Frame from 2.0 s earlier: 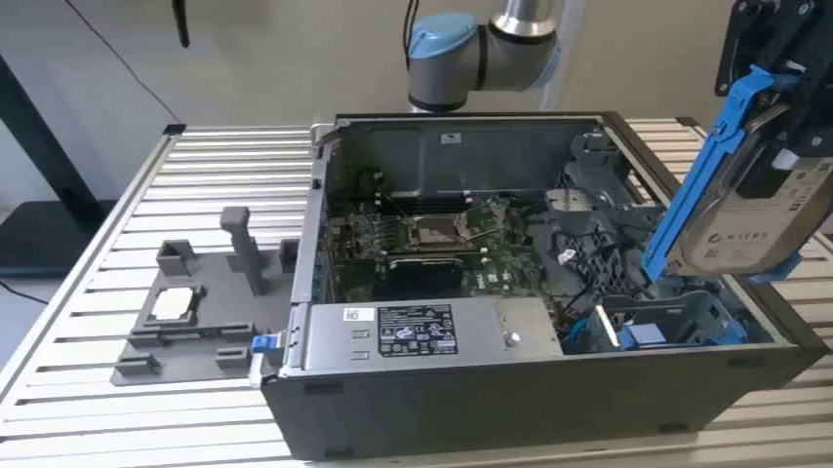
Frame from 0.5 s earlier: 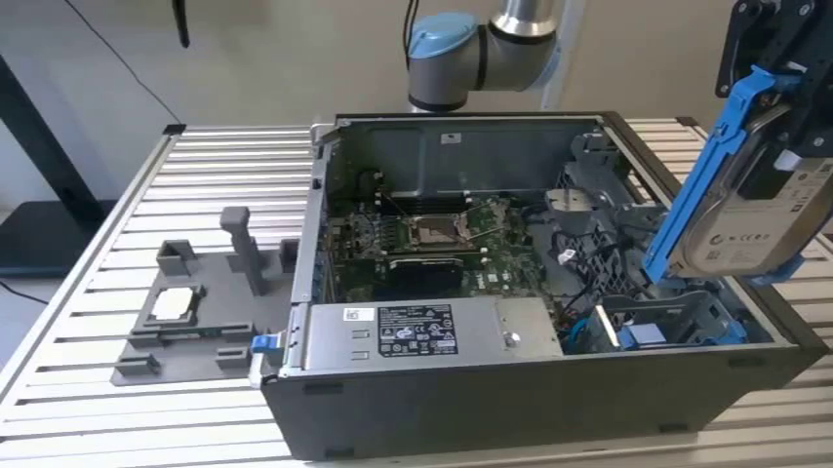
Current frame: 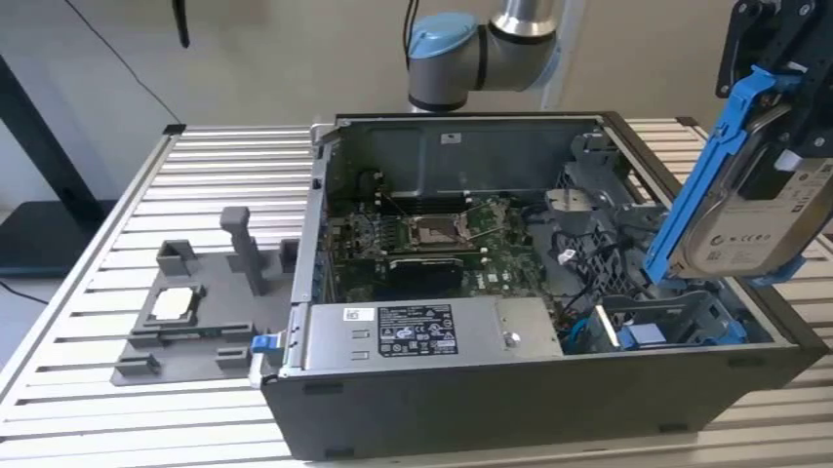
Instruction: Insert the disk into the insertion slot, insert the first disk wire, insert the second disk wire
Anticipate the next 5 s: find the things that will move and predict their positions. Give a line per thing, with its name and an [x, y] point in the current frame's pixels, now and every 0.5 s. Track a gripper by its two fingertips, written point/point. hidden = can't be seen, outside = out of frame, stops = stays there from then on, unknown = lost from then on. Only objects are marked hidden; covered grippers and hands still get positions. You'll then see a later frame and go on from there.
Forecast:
hard disk in blue caddy: [772, 182] [772, 183] [770, 185] [768, 189] [764, 188] [761, 188] [757, 188] [756, 190] [755, 192] [754, 194] [751, 197]
gripper: [730, 174]/[752, 193] [731, 174]/[753, 193] [729, 177]/[751, 196] [725, 181]/[747, 200] [721, 180]/[742, 199] [717, 180]/[737, 199] [717, 180]/[737, 199] [717, 180]/[737, 200] [715, 184]/[735, 203] stops

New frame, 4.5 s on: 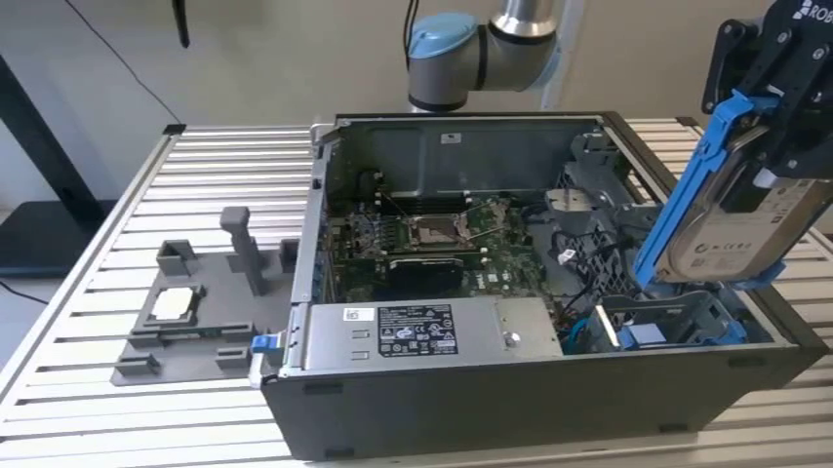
hard disk in blue caddy: [754, 194] [751, 197] [749, 201] [746, 205] [743, 210] [739, 215] [736, 219] [731, 224] [728, 228] [725, 232] [723, 234]
gripper: [714, 186]/[734, 205] [714, 187]/[733, 206] [710, 191]/[730, 211] [707, 196]/[726, 215] [704, 200]/[723, 220] [701, 205]/[720, 224] [698, 208]/[716, 228] [693, 212]/[711, 231] [690, 215]/[708, 235] [688, 218]/[705, 238] [686, 221]/[703, 240]

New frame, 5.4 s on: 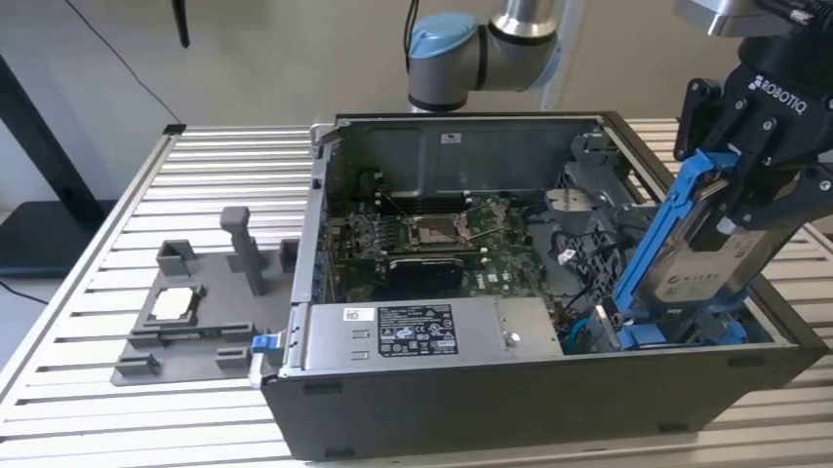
hard disk in blue caddy: [721, 237] [717, 240] [714, 242] [711, 245] [707, 248] [705, 251] [703, 253] [701, 256] [698, 259] [694, 262] [693, 263]
gripper: [684, 223]/[701, 243] [681, 226]/[698, 245] [678, 228]/[694, 248] [676, 231]/[691, 251] [674, 234]/[689, 254] [673, 237]/[688, 256] [671, 239]/[686, 258] [668, 241]/[682, 261] [664, 244]/[678, 264] [661, 248]/[675, 268] [660, 249]/[674, 269]

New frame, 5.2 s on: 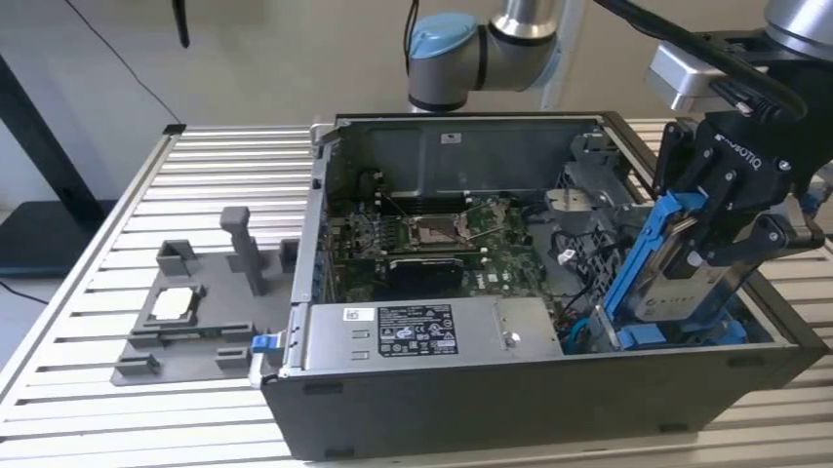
hard disk in blue caddy: [692, 264] [663, 309] [645, 338] [643, 342] stops
gripper: [660, 249]/[674, 269] [659, 248]/[675, 270] [655, 239]/[682, 277] [656, 239]/[682, 277] [663, 238]/[690, 276] [669, 236]/[697, 273] [672, 229]/[699, 264] stops

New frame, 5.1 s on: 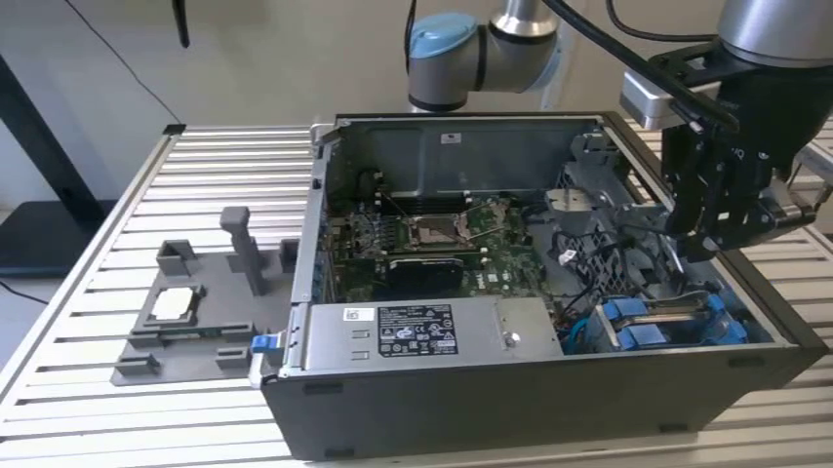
gripper: [674, 227]/[698, 257] [679, 235]/[691, 250] [680, 237]/[690, 249] [682, 239]/[688, 246] [682, 239]/[688, 246] [680, 240]/[686, 247] [679, 244]/[685, 251] [682, 249]/[687, 256] [682, 253]/[688, 261] [681, 257]/[687, 265] [680, 261]/[686, 269]

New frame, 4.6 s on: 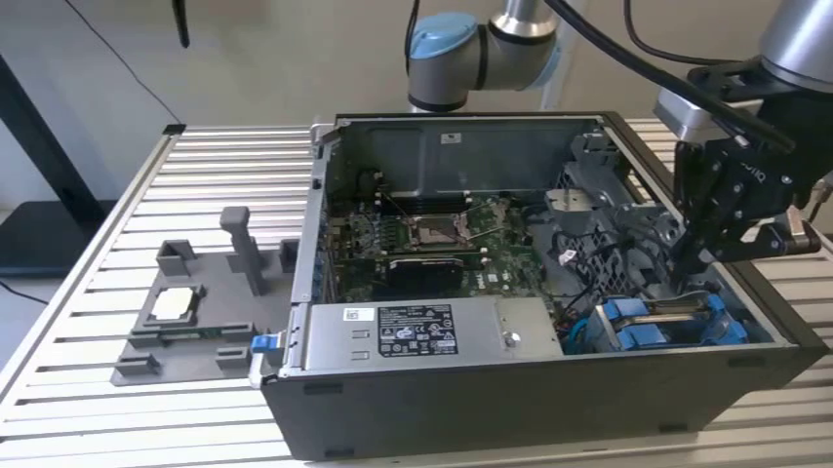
gripper: [681, 258]/[687, 266] [681, 262]/[687, 270] [688, 265]/[694, 272] [689, 268]/[695, 276] [688, 271]/[694, 278] [686, 274]/[692, 281] [687, 277]/[692, 285] [686, 279]/[692, 287] [685, 282]/[690, 289] stops

